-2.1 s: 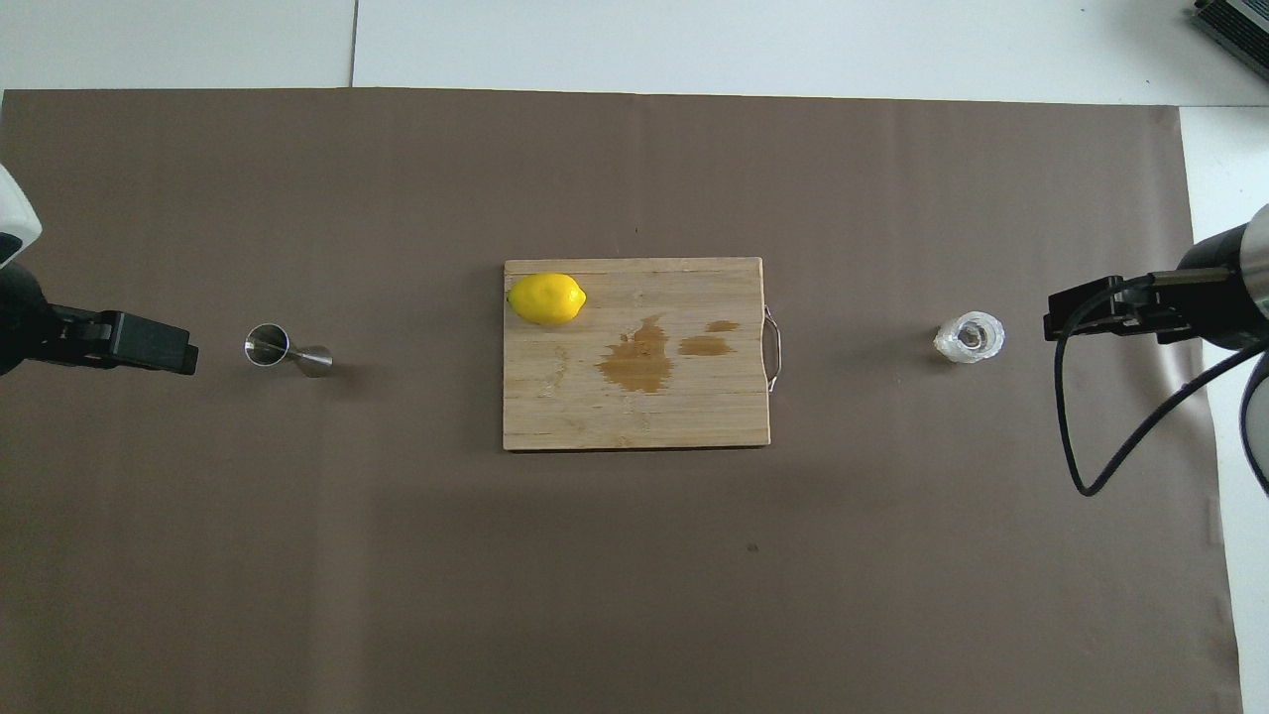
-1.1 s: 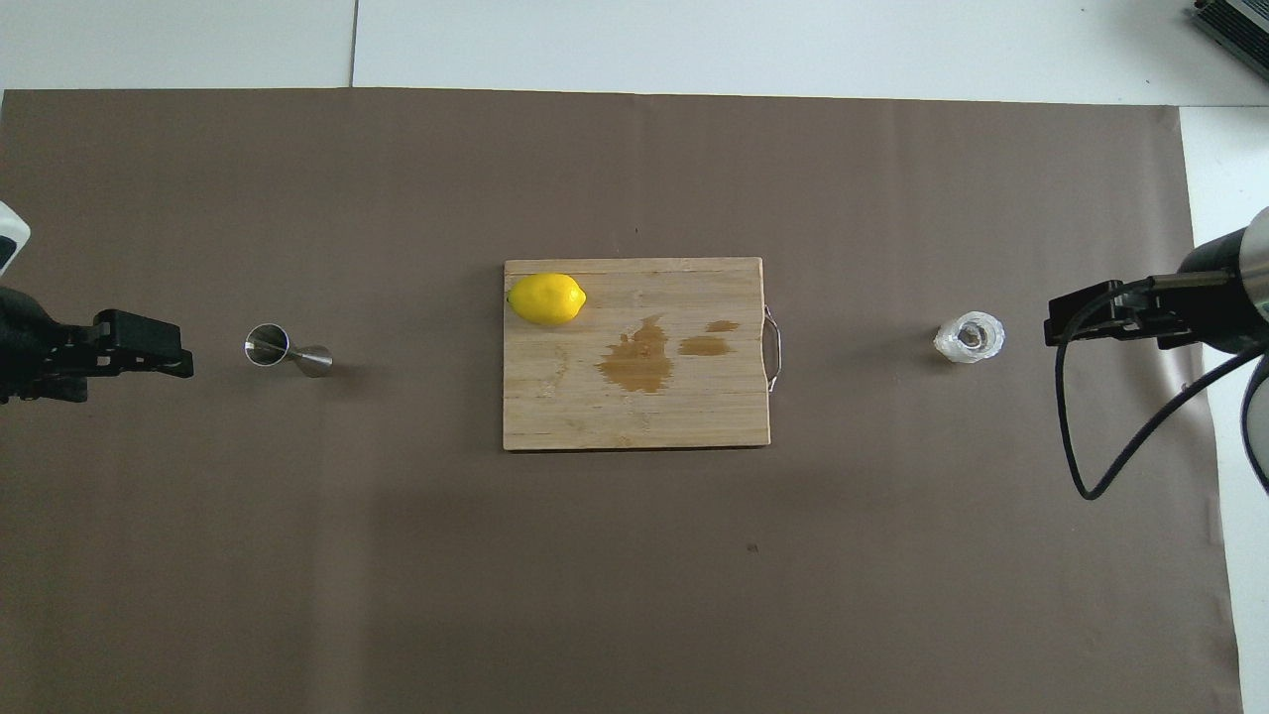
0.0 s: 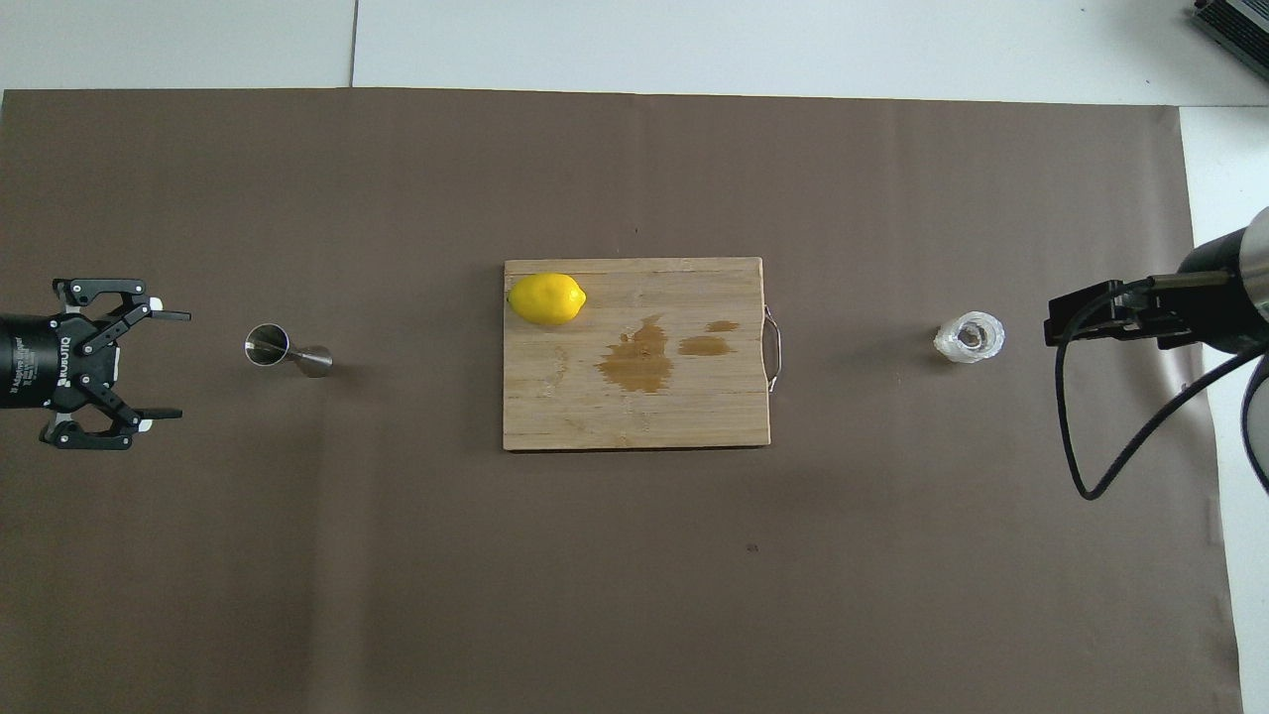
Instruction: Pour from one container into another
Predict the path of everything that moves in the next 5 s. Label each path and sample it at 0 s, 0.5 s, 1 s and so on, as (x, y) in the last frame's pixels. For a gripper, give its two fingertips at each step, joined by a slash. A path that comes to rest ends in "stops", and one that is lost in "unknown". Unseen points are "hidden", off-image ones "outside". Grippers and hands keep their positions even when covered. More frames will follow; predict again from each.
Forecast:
robot's left gripper: (177, 318)/(168, 407) (189, 322)/(209, 401) (228, 347)/(259, 413) (250, 332)/(288, 394) (242, 326)/(284, 386) (242, 323)/(286, 381) (242, 318)/(288, 374) (248, 316)/(293, 370) (256, 317)/(298, 366) (253, 317)/(294, 363) (254, 318)/(290, 358)

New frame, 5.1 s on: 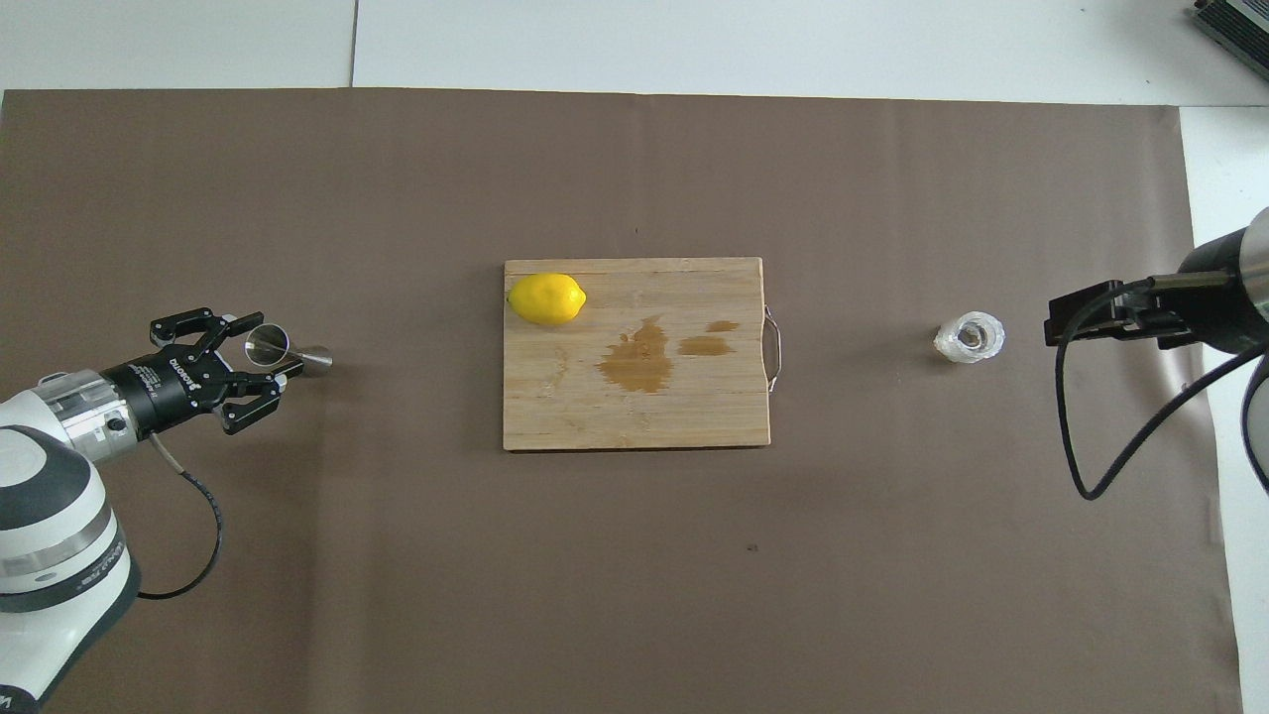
steel jigger: (286, 351) (286, 350) (286, 349) (284, 337) (312, 292) (494, 301) (617, 321) (676, 338) (711, 354) (719, 363) (724, 371)
robot's left gripper: (254, 318)/(289, 357) (260, 320)/(286, 348) (260, 320)/(286, 348) (249, 272)/(277, 304) (391, 259)/(415, 296) (540, 268)/(569, 304) (622, 293)/(653, 328) (685, 309)/(710, 342) (705, 327)/(729, 359) (723, 343)/(746, 376) (719, 342)/(745, 380)

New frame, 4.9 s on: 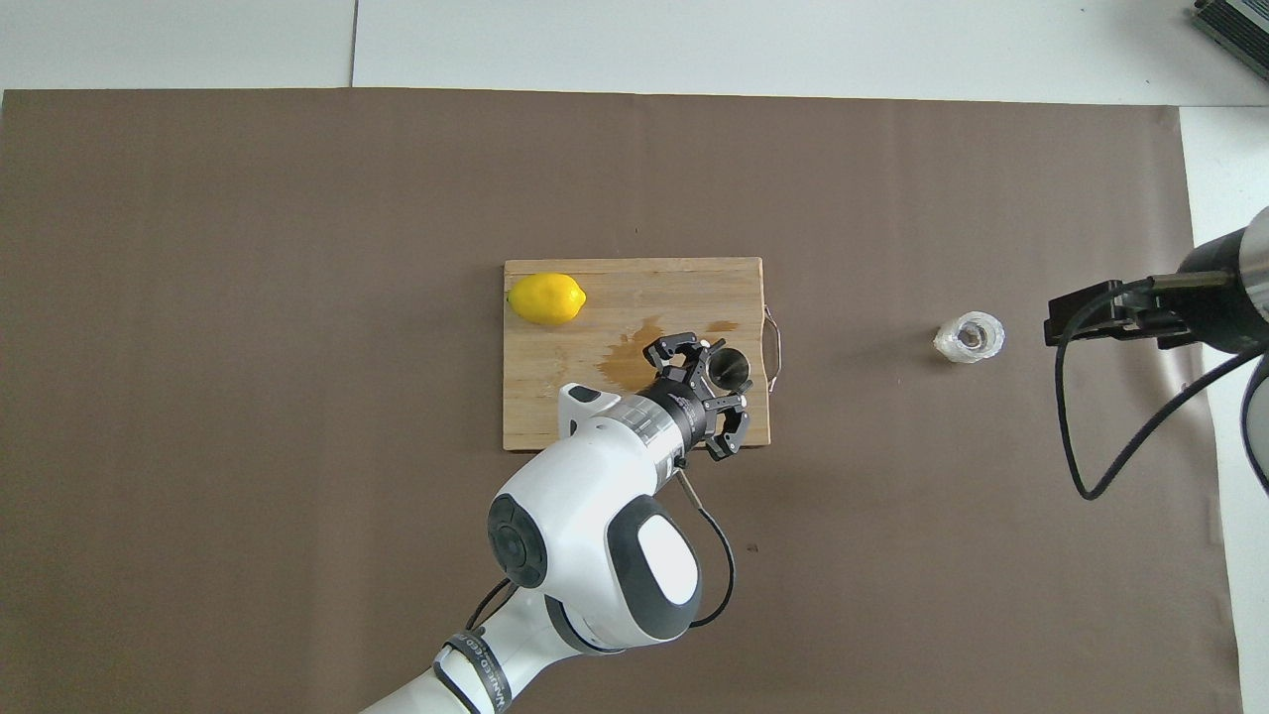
robot's left gripper: (719, 342)/(745, 379) (706, 329)/(750, 393) (681, 274)/(731, 345) (623, 245)/(649, 328) (598, 269)/(582, 350) (560, 278)/(518, 347) (444, 284)/(373, 329) (301, 305)/(212, 319) (275, 309)/(178, 317) (205, 293)/(100, 310) (184, 291)/(77, 311)
robot's right gripper: (1161, 334)/(1055, 331) (1161, 334)/(1055, 331) (1161, 334)/(1055, 331) (1161, 334)/(1055, 331) (1162, 334)/(1057, 333) (1140, 318)/(1053, 355) (1104, 313)/(1059, 380) (1036, 314)/(1025, 386) (1020, 308)/(1019, 380) (998, 307)/(1002, 376) (987, 305)/(990, 372)

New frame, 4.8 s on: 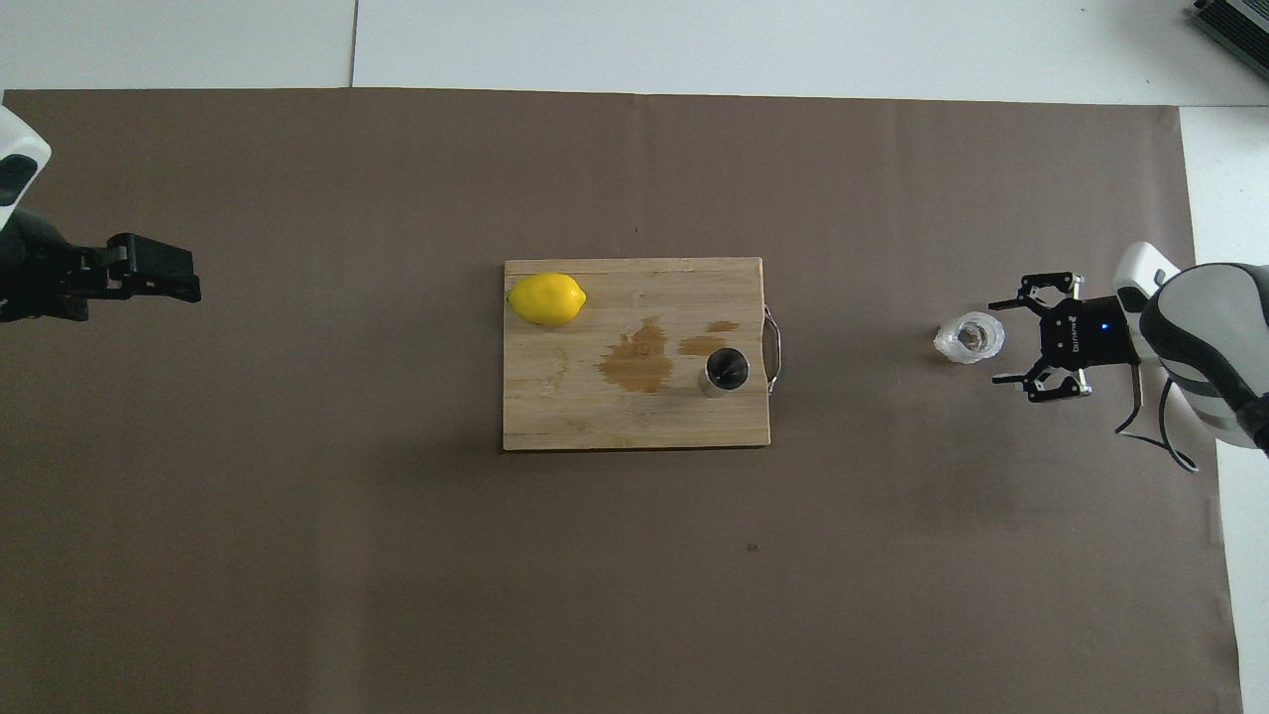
small clear glass: (970, 337) (970, 337) (970, 337) (969, 338) (968, 335) (960, 315) (918, 301) (870, 299) (805, 319) (757, 344) (754, 348)
robot's left gripper: (188, 287)/(81, 306) (190, 303)/(84, 319) (178, 319)/(69, 332) (167, 351)/(54, 363) stops
robot's right gripper: (995, 308)/(998, 375) (971, 303)/(973, 369) (956, 303)/(956, 369) (953, 311)/(953, 366) (950, 319)/(950, 353) (942, 300)/(940, 336) (897, 288)/(894, 326) (822, 298)/(820, 337) (783, 317)/(781, 357) (762, 330)/(763, 370) (770, 328)/(775, 368)

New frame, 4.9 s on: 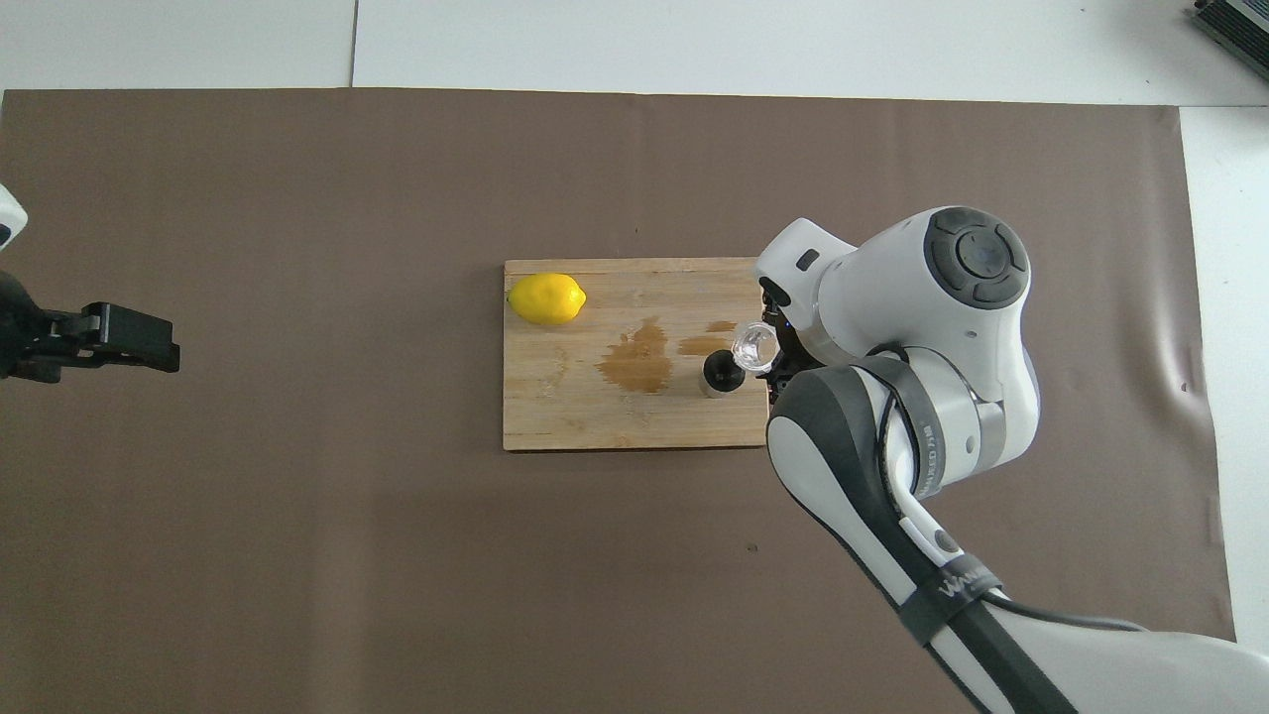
small clear glass: (754, 347) (754, 351) (754, 353) hidden hidden hidden hidden hidden (821, 337) (870, 331) (913, 333)
robot's right gripper: (768, 329)/(773, 369) (763, 330)/(771, 369) (764, 324)/(774, 364) (770, 318)/(782, 357) (766, 322)/(779, 361) (768, 324)/(781, 364) (766, 324)/(778, 365) (764, 333)/(774, 374) (808, 322)/(817, 362) (866, 312)/(874, 351) (908, 319)/(913, 355)

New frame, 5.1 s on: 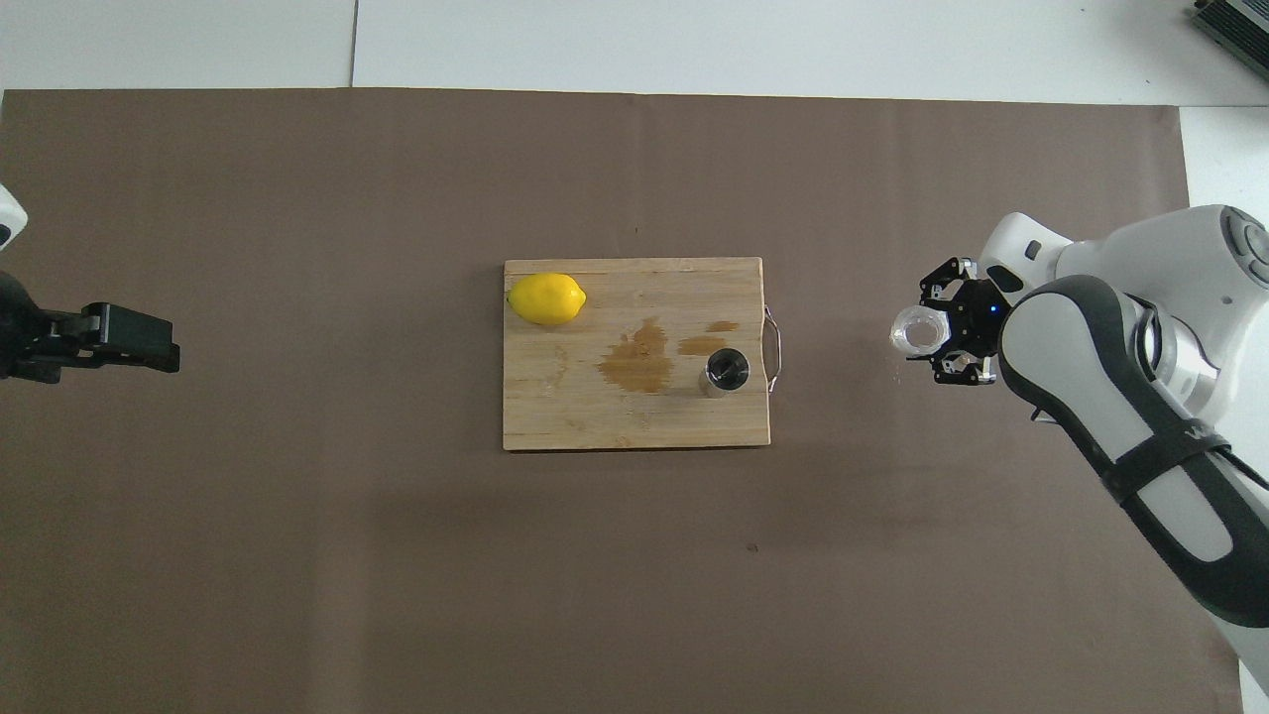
small clear glass: (918, 333) (934, 348) (950, 358) stops
robot's right gripper: (908, 322)/(914, 359) (914, 339)/(920, 374) (934, 342)/(940, 377) (940, 329)/(949, 386) (992, 300)/(997, 373) (1048, 264)/(1026, 340) (1021, 267)/(970, 323) (1018, 280)/(948, 322) (1040, 298)/(956, 317) (1092, 306)/(991, 317) (1153, 335)/(1043, 335)

